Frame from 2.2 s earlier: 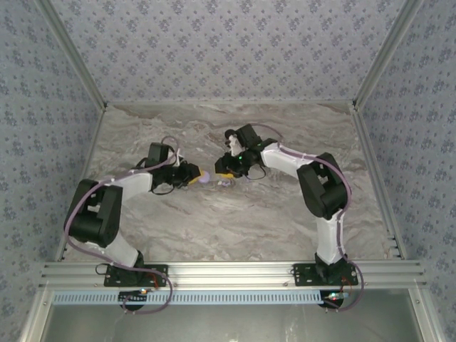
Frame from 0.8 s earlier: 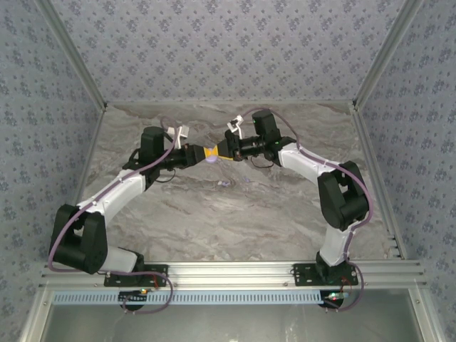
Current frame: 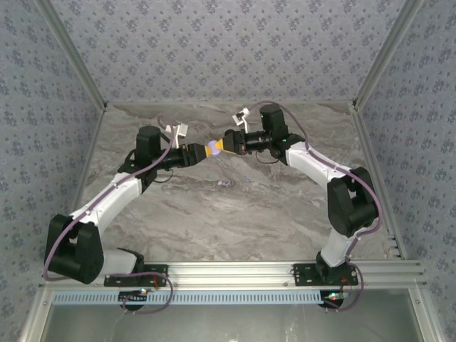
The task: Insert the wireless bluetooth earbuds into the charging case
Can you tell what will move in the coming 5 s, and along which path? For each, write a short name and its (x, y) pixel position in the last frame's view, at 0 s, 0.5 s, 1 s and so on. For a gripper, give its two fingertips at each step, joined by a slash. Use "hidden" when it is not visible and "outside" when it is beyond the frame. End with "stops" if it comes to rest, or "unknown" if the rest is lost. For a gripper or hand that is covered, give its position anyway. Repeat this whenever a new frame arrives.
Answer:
purple charging case: (213, 148) (212, 149) (212, 149) (212, 150) (212, 150) (214, 150) (217, 151) (220, 153) (222, 154) (220, 153) (218, 155)
robot's left gripper: (204, 154)/(210, 152) (207, 151)/(212, 149) (209, 151)/(212, 150) (210, 153)/(213, 151) (210, 153)/(212, 152) (212, 150)/(214, 151) (215, 149)/(218, 152) (219, 152)/(220, 156) (220, 156)/(221, 160) (218, 155)/(220, 158) (214, 159)/(216, 162)
robot's right gripper: (217, 147)/(218, 147) (215, 147)/(217, 148) (214, 147)/(216, 148) (214, 148)/(216, 149) (214, 148)/(216, 149) (221, 147)/(229, 146) (227, 151)/(235, 149) (225, 153)/(234, 150) (230, 147)/(240, 145) (249, 149)/(260, 149) (244, 173)/(248, 173)

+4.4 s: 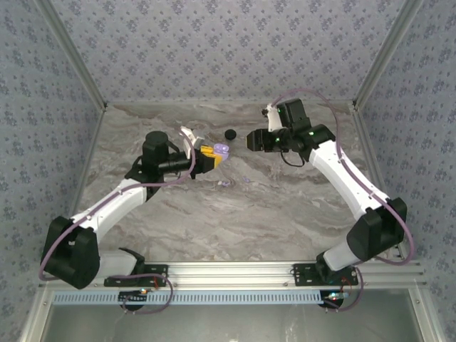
purple charging case: (221, 152) (219, 155) (216, 157) (215, 159) stops
robot's left gripper: (218, 154)/(220, 158) (215, 158)/(217, 161) (213, 160)/(215, 163) (212, 161)/(215, 164) stops
robot's right gripper: (248, 143)/(260, 143) (246, 169)/(252, 169) (244, 172)/(246, 172) (244, 175)/(245, 175) (241, 178)/(242, 178) (243, 185)/(244, 185) (247, 182)/(247, 182) (251, 180)/(254, 180) (246, 178)/(255, 179) (245, 179)/(253, 179) (243, 179)/(248, 179)

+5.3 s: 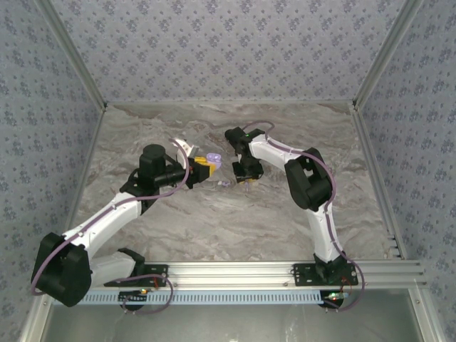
purple charging case: (214, 162) (214, 162) (214, 161) (213, 161) (213, 161) (214, 164) (218, 169) (220, 172) (223, 171) (228, 165) (230, 162)
robot's left gripper: (211, 164)/(214, 166) (211, 164)/(214, 166) (211, 164)/(214, 166) (211, 163)/(214, 166) (211, 163)/(213, 166) (212, 167)/(214, 169) (216, 172)/(219, 173) (218, 175)/(221, 176) (222, 172)/(224, 173) (229, 167)/(232, 168) (230, 163)/(232, 165)
robot's right gripper: (243, 181)/(250, 180) (243, 181)/(250, 181) (243, 182)/(250, 182) (243, 183)/(249, 183) (244, 182)/(249, 182) (250, 174)/(254, 173) (249, 167)/(253, 166) (248, 161)/(252, 161) (242, 154)/(246, 153) (235, 151)/(239, 150) (234, 150)/(238, 149)

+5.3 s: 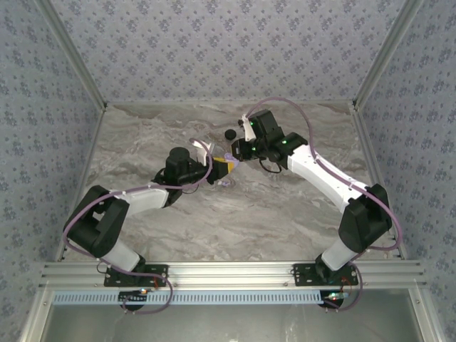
purple charging case: (232, 160) (232, 159) (232, 158) (232, 157) (231, 156) (230, 155) (226, 156) (213, 157) (202, 159) (198, 160) (197, 161)
purple earbud: hidden hidden hidden hidden hidden hidden (229, 158) (217, 159) (206, 161) (202, 163) (200, 163)
robot's left gripper: (229, 163)/(232, 164) (231, 160)/(233, 161) (231, 159)/(233, 160) (231, 159)/(233, 160) (231, 159)/(233, 160) (231, 158)/(233, 159) (223, 158)/(226, 160) (210, 161)/(212, 163) (200, 161)/(203, 163) (195, 164)/(199, 165) (194, 164)/(198, 165)
robot's right gripper: (234, 150)/(238, 150) (233, 151)/(237, 151) (233, 152)/(237, 151) (231, 153)/(237, 152) (230, 154)/(238, 152) (232, 151)/(242, 149) (247, 146)/(258, 145) (242, 165)/(252, 164) (224, 177)/(232, 175) (219, 182)/(227, 178) (219, 183)/(227, 179)

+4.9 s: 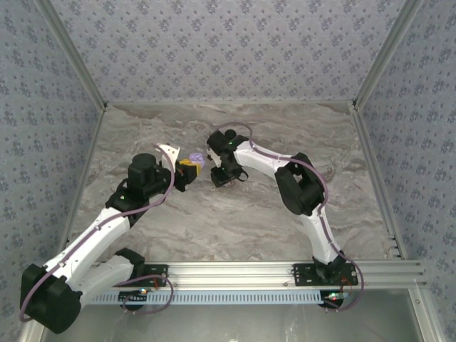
purple earbud: hidden hidden (235, 180) (244, 179) (246, 179) (243, 181) stops
robot's right gripper: (219, 184)/(227, 179) (222, 183)/(229, 179) (235, 177)/(240, 175) (244, 174)/(252, 174) (243, 177)/(253, 177) (240, 179)/(249, 180) (237, 181)/(245, 181) stops

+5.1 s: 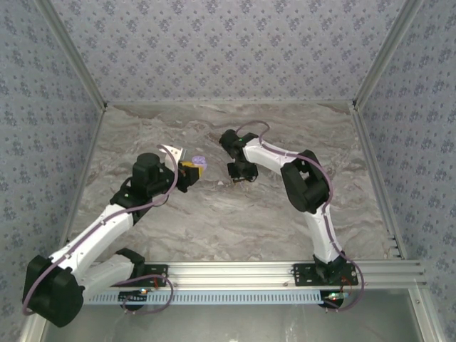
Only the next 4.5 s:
purple charging case: (199, 164) (207, 166) (214, 168) (222, 167) (229, 162) (231, 160) (232, 158) stops
purple earbud: (203, 166) (210, 168) (218, 170) (225, 168) (232, 163) (235, 160) (236, 158) (235, 157) (234, 157) hidden
purple earbud: (241, 182) hidden hidden (239, 156) (234, 151) (231, 152) (230, 153) (229, 153) (229, 153) hidden
robot's left gripper: (197, 167)/(200, 168) (206, 170)/(209, 171) (212, 171)/(215, 171) (220, 169)/(223, 170) (227, 164)/(230, 165) (230, 163)/(232, 164) (231, 160)/(233, 161) stops
robot's right gripper: (240, 180)/(245, 180) (247, 175)/(251, 175) (244, 162)/(248, 162) (238, 149)/(242, 150) (234, 144)/(238, 144) (230, 145)/(234, 146) (229, 146)/(233, 146) (229, 146)/(233, 146) (228, 147)/(232, 147) (227, 150)/(233, 149)

